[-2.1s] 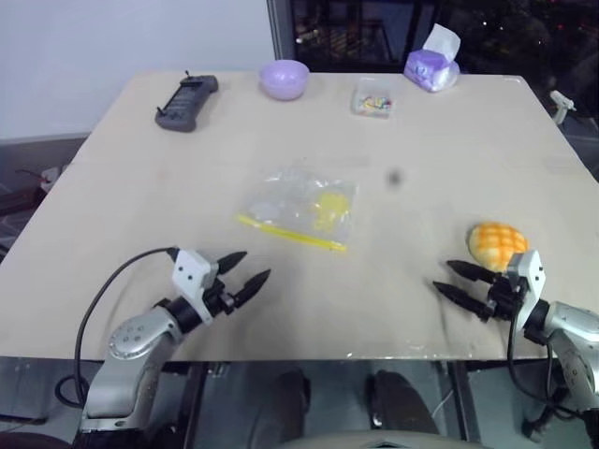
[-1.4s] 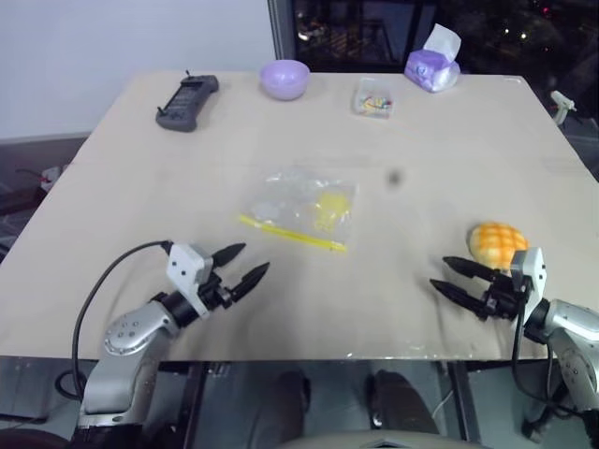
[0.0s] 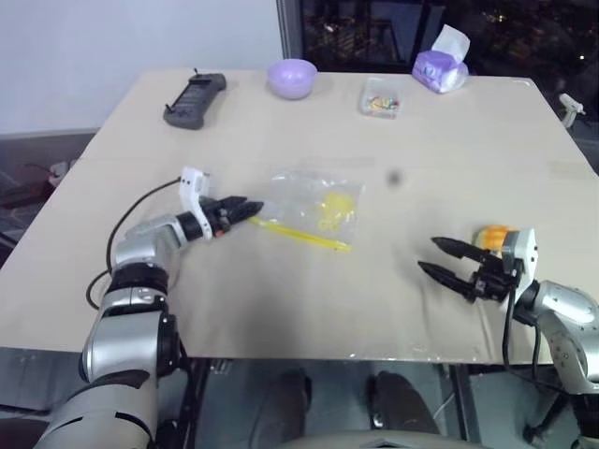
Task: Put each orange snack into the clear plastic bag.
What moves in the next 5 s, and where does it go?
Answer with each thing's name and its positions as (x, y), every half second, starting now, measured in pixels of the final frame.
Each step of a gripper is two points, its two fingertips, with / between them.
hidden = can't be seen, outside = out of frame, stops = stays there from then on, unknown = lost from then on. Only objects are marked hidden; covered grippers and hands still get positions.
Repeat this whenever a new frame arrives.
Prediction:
clear plastic bag with yellow zipper: (307, 209) (317, 209) (326, 209) (334, 210) (338, 202) (337, 190) (335, 191) (333, 192) (334, 194) (339, 197) (342, 195)
left gripper: (248, 198)/(264, 203) (263, 204)/(269, 207) (268, 200)/(272, 203) (276, 188)/(279, 191) (274, 187)/(276, 190) (288, 210)/(290, 212) (291, 182)/(298, 203) (291, 177)/(303, 216) (293, 180)/(301, 208) (302, 195)/(300, 202) (305, 194)/(303, 203)
right gripper: (431, 239)/(417, 262) (428, 239)/(414, 262) (403, 231)/(391, 255) (362, 217)/(352, 244) (363, 220)/(362, 227) (358, 205)/(357, 211) (357, 203)/(356, 210) (355, 203)/(354, 209) (355, 207)/(353, 215) (359, 209)/(352, 225) (370, 187)/(354, 210)

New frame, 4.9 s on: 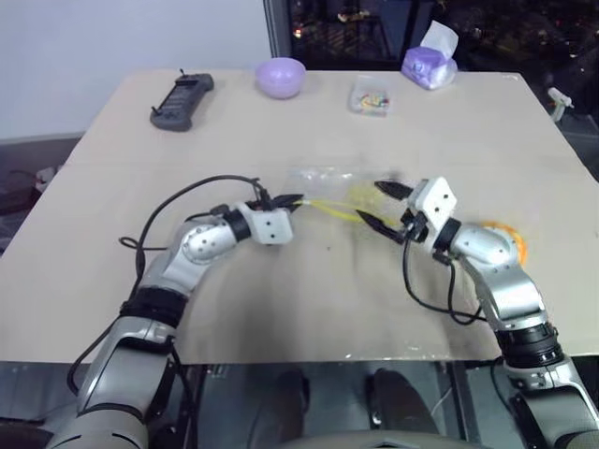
clear plastic bag with yellow zipper: (342, 195) (344, 195) (335, 181) (339, 179) (340, 176) (335, 178) (340, 180) (346, 181) (349, 183) (350, 188) (336, 178)
orange bun snack: (498, 246) (498, 246) (498, 246) (498, 246) (499, 247) (489, 245) (456, 236) (423, 226) (393, 218) (376, 211) (351, 175)
left gripper: (304, 195)/(302, 203) (310, 193)/(308, 201) (333, 203)/(330, 210) (322, 199)/(320, 206) (311, 196)/(310, 203) (308, 195)/(307, 202) (312, 195)/(311, 203) (316, 196)/(315, 203) (323, 198)/(322, 205) (334, 202)/(332, 210) (347, 210)/(346, 217)
right gripper: (374, 182)/(356, 210) (352, 206)/(349, 210) (352, 189)/(348, 196) (353, 167)/(334, 209) (402, 182)/(379, 219) (479, 200)/(450, 224) (447, 203)/(427, 222) (415, 206)/(404, 220) (387, 204)/(379, 216) (372, 198)/(365, 210) (352, 168)/(343, 178)

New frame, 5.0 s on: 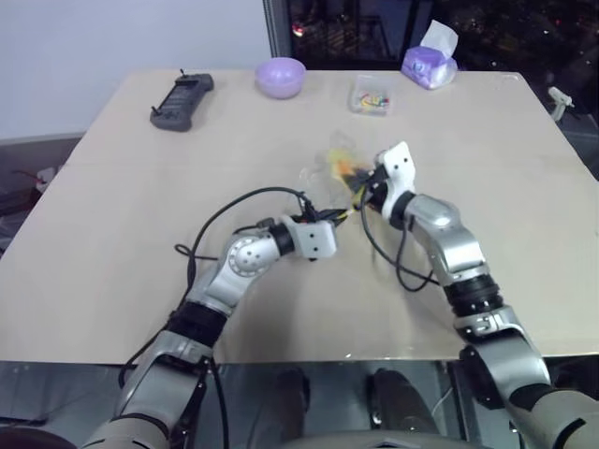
clear plastic bag with yellow zipper: (336, 178) (330, 174) (361, 183) (358, 181) (347, 181) (343, 192) (348, 193) (354, 194) (359, 195) (366, 186) (383, 138)
orange bun snack: (351, 175) (349, 166) (373, 192) (369, 186) (366, 190) (359, 203) (364, 205) (368, 206) (371, 206) (375, 196) (381, 140)
left gripper: (347, 210)/(346, 217) (348, 210)/(347, 217) (345, 208)/(346, 215) (338, 204)/(339, 211) (337, 203)/(337, 211) (339, 202)/(338, 210) (342, 199)/(341, 208) (343, 198)/(342, 206) (345, 196)/(344, 204) (344, 183)/(343, 191) (338, 123)/(336, 134)
right gripper: (352, 168)/(343, 178) (351, 150)/(321, 170) (369, 178)/(343, 203) (366, 173)/(335, 196) (363, 172)/(333, 195) (350, 181)/(336, 194) (361, 201)/(353, 214) (377, 200)/(371, 213) (394, 198)/(390, 213) (410, 187)/(409, 196) (436, 128)/(435, 138)

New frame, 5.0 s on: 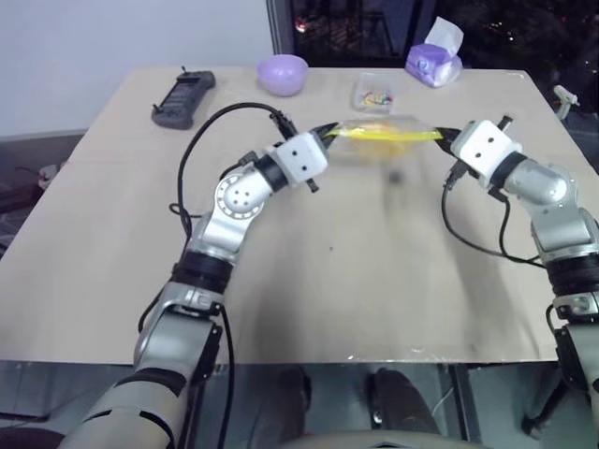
clear plastic bag with yellow zipper: (383, 138) (373, 178) (370, 166) (373, 176) (370, 175) (369, 176) (369, 178) (368, 180) (368, 180) (368, 180) (354, 173)
orange bun snack: (381, 140) (361, 185) (361, 185) (357, 186) (357, 186) (357, 187) (357, 188) (357, 188) (357, 188) (356, 188) (343, 186)
left gripper: (338, 123)/(336, 134) (341, 169)/(340, 178) (336, 161)/(335, 169) (336, 161)/(335, 169) (334, 159)/(332, 167) (332, 158)/(330, 167) (328, 159)/(327, 168) (328, 162)/(327, 170) (328, 162)/(326, 170) (328, 162)/(326, 170) (309, 151)/(308, 161)
right gripper: (436, 128)/(435, 138) (425, 176)/(416, 203) (419, 138)/(410, 167) (393, 137)/(385, 170) (333, 143)/(330, 176) (325, 148)/(324, 181) (326, 156)/(326, 169) (328, 159)/(328, 172) (327, 163)/(327, 172) (326, 163)/(327, 172) (331, 162)/(330, 172)

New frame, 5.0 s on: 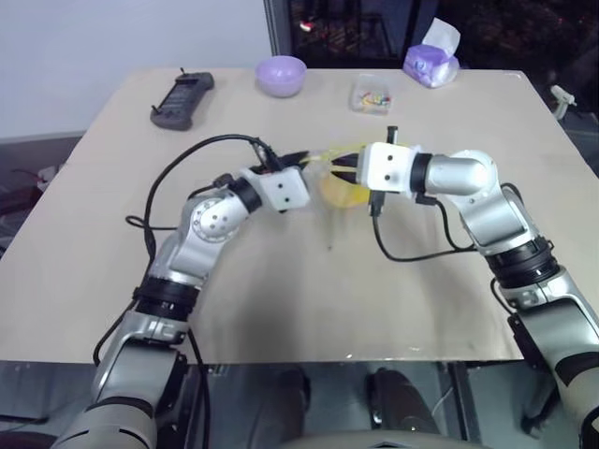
clear plastic bag with yellow zipper: (354, 173) (350, 172) (350, 177) (350, 178) (351, 179) (351, 179) (350, 179) (347, 178) (343, 176) (346, 163) (358, 145)
orange bun snack: (343, 186) (333, 181) (335, 184) (335, 185) (336, 186) (336, 186) (335, 185) (333, 185) (330, 184) (334, 170) (353, 151)
left gripper: (309, 151)/(308, 161) (314, 146)/(314, 155) (322, 156)/(321, 166) (322, 156)/(321, 166) (324, 157)/(322, 166) (323, 157)/(322, 166) (322, 157)/(321, 166) (314, 151)/(313, 161) (302, 140)/(301, 151) (297, 127)/(296, 138) (309, 126)/(311, 138)
right gripper: (331, 162)/(330, 172) (333, 160)/(332, 170) (318, 153)/(319, 165) (320, 155)/(320, 166) (326, 161)/(326, 171) (325, 161)/(325, 170) (323, 161)/(323, 168) (335, 158)/(335, 164) (355, 152)/(354, 158) (389, 137)/(387, 144) (408, 119)/(406, 128)

